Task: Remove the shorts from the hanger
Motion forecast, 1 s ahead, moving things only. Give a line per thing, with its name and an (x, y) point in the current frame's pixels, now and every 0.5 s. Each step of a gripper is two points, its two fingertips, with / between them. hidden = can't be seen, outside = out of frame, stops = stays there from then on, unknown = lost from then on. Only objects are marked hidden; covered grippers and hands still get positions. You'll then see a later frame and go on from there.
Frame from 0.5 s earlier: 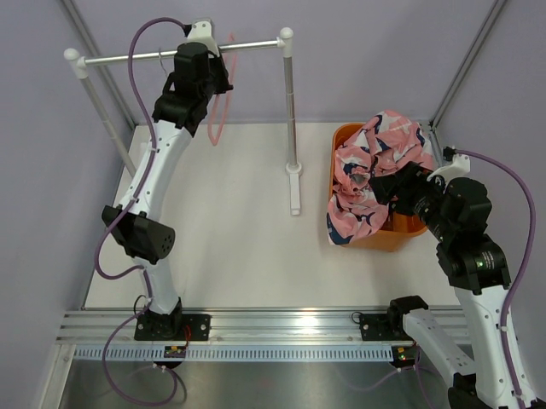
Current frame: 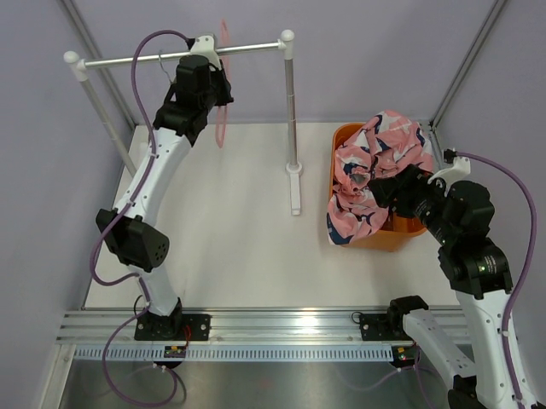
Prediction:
pink plastic hanger: (223, 85) (219, 102) (223, 101)
robot's left gripper: (225, 86)/(228, 85) (201, 74)/(212, 73) (201, 129)/(220, 131)
robot's right gripper: (370, 181)/(391, 187) (370, 183)/(392, 189) (369, 194)/(393, 197)

